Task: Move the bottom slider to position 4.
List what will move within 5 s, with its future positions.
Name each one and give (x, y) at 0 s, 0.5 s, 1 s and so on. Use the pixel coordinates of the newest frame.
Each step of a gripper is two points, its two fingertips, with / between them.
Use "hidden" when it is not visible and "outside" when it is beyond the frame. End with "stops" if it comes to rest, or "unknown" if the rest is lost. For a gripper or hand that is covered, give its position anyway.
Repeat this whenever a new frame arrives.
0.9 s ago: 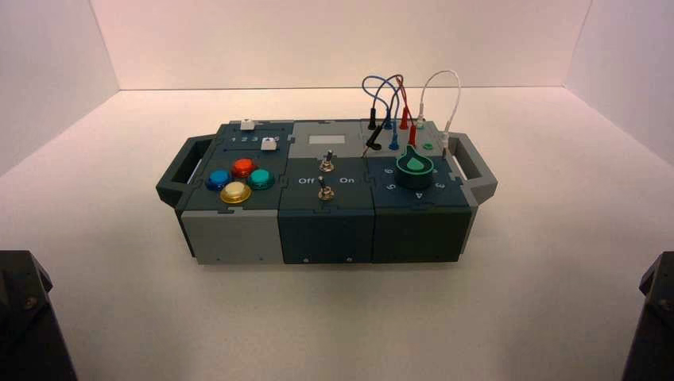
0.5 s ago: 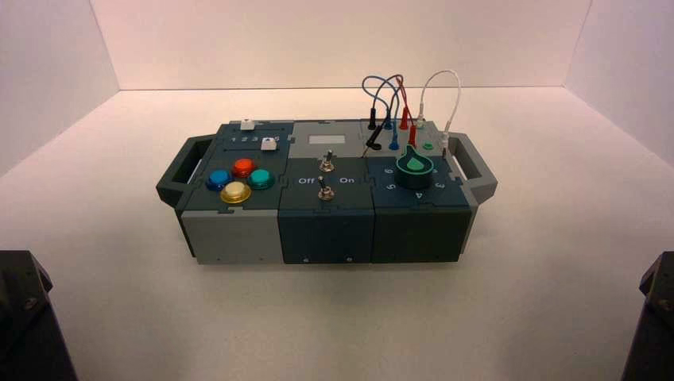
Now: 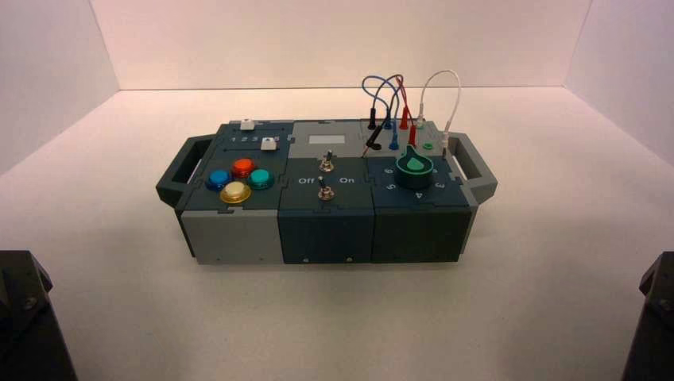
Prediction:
robot's left gripper: outside outside outside (165, 16)/(165, 16) (163, 25)/(163, 25) (150, 36)/(150, 36) (152, 44)/(152, 44) stops
robot's right gripper: outside (512, 4)/(513, 4) (494, 23)/(495, 23) (453, 52)/(453, 52) (386, 79)/(387, 79) (328, 108)/(329, 108) (305, 130)/(305, 130) (291, 138)/(292, 139) (285, 145)/(286, 145) (278, 147)/(279, 147) (276, 146)/(277, 146)

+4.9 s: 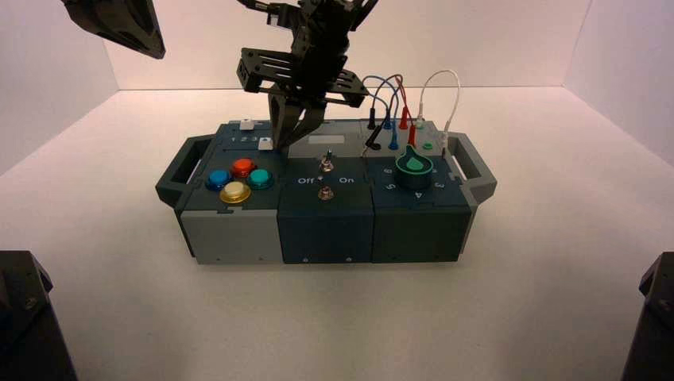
robot's right gripper: (277, 147)/(277, 147) (274, 146)/(275, 146) (272, 148)/(272, 148) (280, 151)/(281, 151) (260, 147)/(261, 147) (241, 136)/(242, 137) (241, 141)/(242, 141) (243, 144)/(244, 145) stops

